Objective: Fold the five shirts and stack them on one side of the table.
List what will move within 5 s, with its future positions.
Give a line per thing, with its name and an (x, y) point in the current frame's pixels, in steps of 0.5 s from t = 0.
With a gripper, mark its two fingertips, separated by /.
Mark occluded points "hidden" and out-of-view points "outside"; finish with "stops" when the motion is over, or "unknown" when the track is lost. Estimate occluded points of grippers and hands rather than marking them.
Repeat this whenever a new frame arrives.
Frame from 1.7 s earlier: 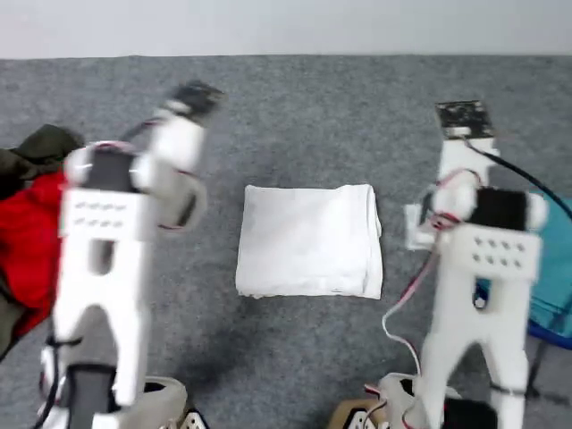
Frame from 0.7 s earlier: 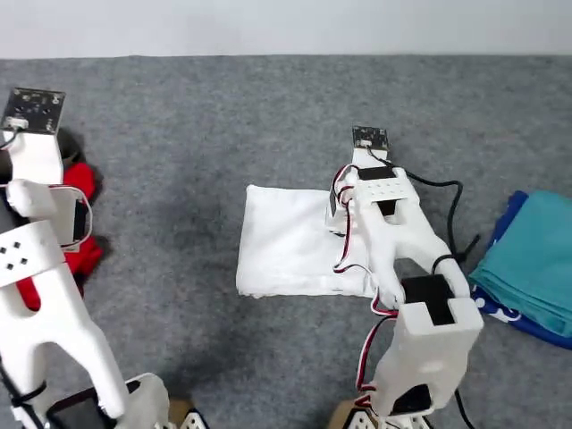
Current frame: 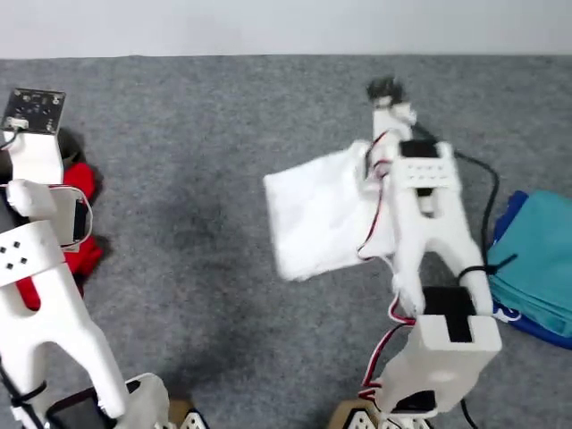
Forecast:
white folded shirt: (338, 207) (346, 192) (350, 183) (350, 184) (350, 184) (351, 183) (369, 186) (440, 186) (504, 206) (538, 233) (546, 255)
left gripper: (84, 243)/(66, 240) (87, 250)/(68, 247) (90, 255)/(70, 253) (90, 257)/(71, 254) (91, 259)/(71, 255) (91, 259)/(71, 256) (91, 259)/(71, 256) (91, 259)/(71, 256) (91, 259)/(71, 256) (107, 257)/(88, 253) (123, 256)/(105, 250)
right gripper: (381, 189)/(391, 188) (383, 165)/(398, 160) (380, 152)/(398, 148) (368, 155)/(389, 159) (356, 158)/(379, 171) (360, 166)/(374, 174) (386, 170)/(395, 175) (458, 169)/(467, 173) (529, 194)/(538, 199) (565, 231)/(569, 238) (567, 253)/(570, 261)

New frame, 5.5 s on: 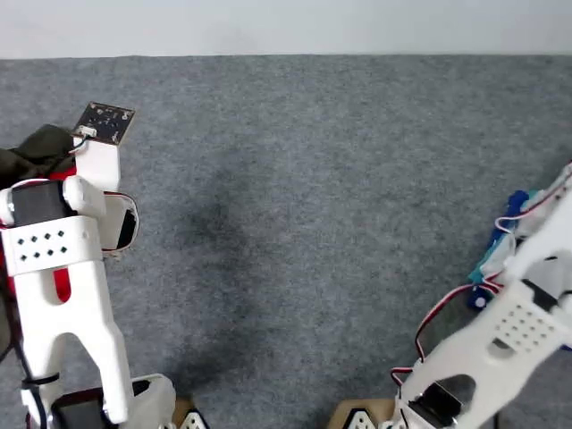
red shirt: (45, 243) (45, 243) (45, 243) (45, 243) (44, 243) (43, 240) (101, 234) (174, 227) (214, 224) (205, 227) (202, 228)
left gripper: (123, 256)/(105, 250) (123, 256)/(105, 250) (123, 256)/(105, 250) (93, 253)/(66, 251) (70, 252)/(40, 253) (64, 252)/(50, 248) (93, 237)/(82, 232) (131, 219)/(120, 213) (127, 218)/(117, 212) (62, 243)/(52, 238) (16, 261)/(5, 256)
right gripper: (554, 238)/(568, 248) (533, 227)/(552, 238) (533, 213)/(552, 222) (500, 208)/(520, 212) (473, 211)/(494, 213) (465, 239)/(486, 240) (450, 255)/(472, 253) (435, 268)/(456, 264) (394, 277)/(415, 269) (316, 281)/(334, 268) (262, 275)/(278, 258)

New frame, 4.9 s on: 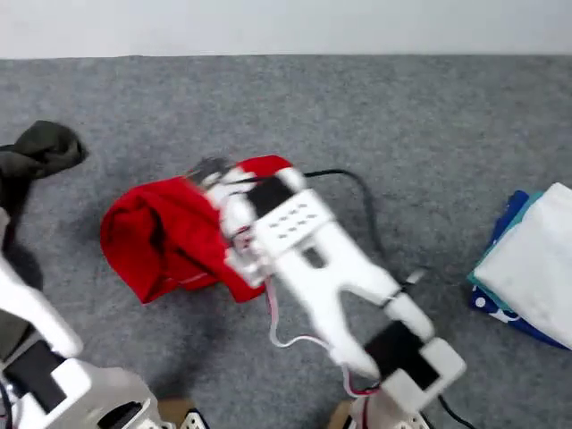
red shirt: (198, 229) (217, 226) (235, 223) (262, 220) (274, 219) (275, 220) (286, 197) (277, 147) (270, 205) (270, 238) (278, 234)
left gripper: (9, 264)/(0, 259) (43, 252)/(25, 245) (76, 240)/(50, 232) (148, 230)/(117, 217) (238, 300)/(209, 276) (238, 311)/(215, 290) (204, 240)/(195, 232) (127, 143)/(121, 139) (133, 193)/(125, 188) (149, 234)/(137, 227) (182, 262)/(161, 250)
right gripper: (254, 284)/(270, 266) (295, 238)/(308, 225) (336, 192)/(346, 184) (383, 160)/(391, 154) (399, 157)/(407, 152) (399, 159)/(407, 153) (404, 148)/(412, 143) (461, 123)/(470, 118) (422, 165)/(431, 158) (397, 188)/(407, 181) (393, 184)/(404, 176)

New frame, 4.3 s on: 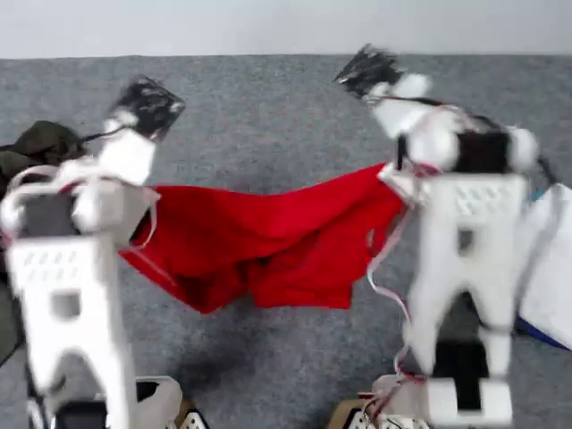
red shirt: (266, 240) (275, 236) (283, 232) (286, 231) (281, 225) (259, 225) (243, 227) (239, 226) (236, 225) stops
left gripper: (136, 223)/(127, 218) (169, 251)/(151, 241) (201, 279)/(176, 264) (197, 283)/(181, 272) (155, 228)/(146, 222) (111, 226)/(103, 221) (87, 250)/(80, 244) (76, 250)/(69, 243) (59, 235)/(47, 228) (39, 211)/(18, 202) (103, 244)/(79, 231)
right gripper: (399, 189)/(408, 182) (395, 186)/(405, 178) (391, 182)/(403, 173) (400, 192)/(417, 182) (408, 200)/(427, 189) (373, 214)/(392, 203) (327, 249)/(344, 234) (289, 295)/(307, 275) (280, 300)/(294, 283) (291, 279)/(299, 270) (323, 240)/(330, 233)

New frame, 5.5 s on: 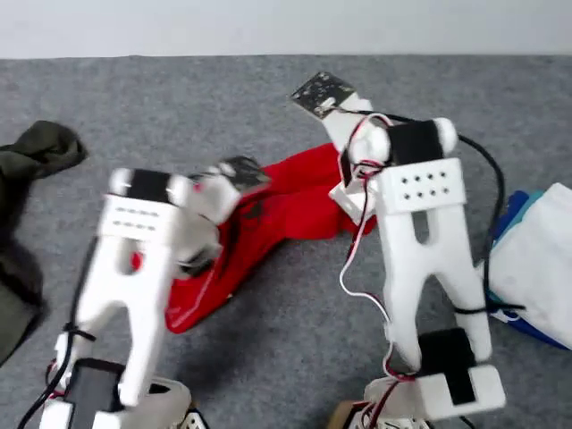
red shirt: (246, 228) (255, 225) (260, 224) (264, 223) (268, 222) (267, 221) (270, 214) (278, 187) (257, 177) (266, 158) (274, 203)
left gripper: (200, 273)/(177, 259) (189, 306)/(177, 297) (197, 315)/(180, 301) (205, 325)/(183, 306) (213, 333)/(188, 310) (221, 330)/(199, 311) (207, 293)/(197, 283) (150, 203)/(141, 196) (88, 143)/(79, 139) (67, 126)/(58, 123) (10, 135)/(0, 135)
right gripper: (356, 220)/(363, 213) (366, 216)/(374, 209) (375, 213)/(382, 206) (383, 210)/(391, 203) (390, 207)/(398, 200) (390, 207)/(398, 200) (393, 205)/(401, 198) (412, 186)/(421, 179) (434, 139)/(445, 134) (467, 105)/(480, 100) (536, 136)/(552, 136)

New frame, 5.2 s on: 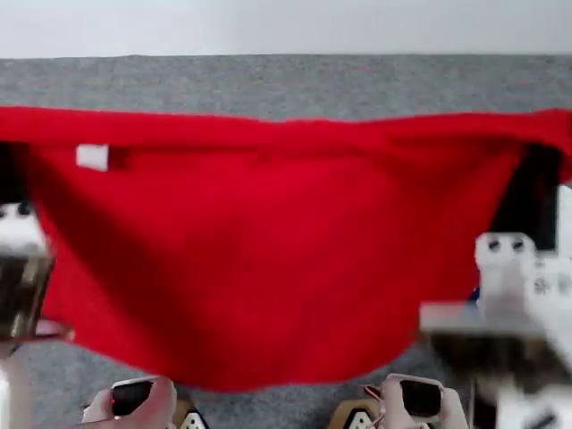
red shirt: (268, 241) (273, 252) (270, 234) (265, 196) (261, 208) (261, 230) (259, 240) (257, 246) (256, 245) (257, 242) (257, 240)
left gripper: (13, 143)/(0, 143) (139, 177)/(132, 172) (147, 155)/(140, 149) (144, 112)/(137, 106) (134, 139)/(127, 134) (125, 174)/(119, 167) (121, 208)/(116, 201) (117, 235)/(111, 221) (111, 238)/(103, 216) (106, 227)/(98, 207) (104, 220)/(95, 202)
right gripper: (534, 145)/(551, 145) (390, 136)/(399, 129) (363, 106)/(371, 100) (343, 76)/(351, 70) (348, 110)/(356, 103) (352, 168)/(358, 161) (349, 223)/(355, 215) (346, 264)/(353, 252) (347, 262)/(356, 246) (351, 224)/(361, 212) (354, 202)/(365, 191)

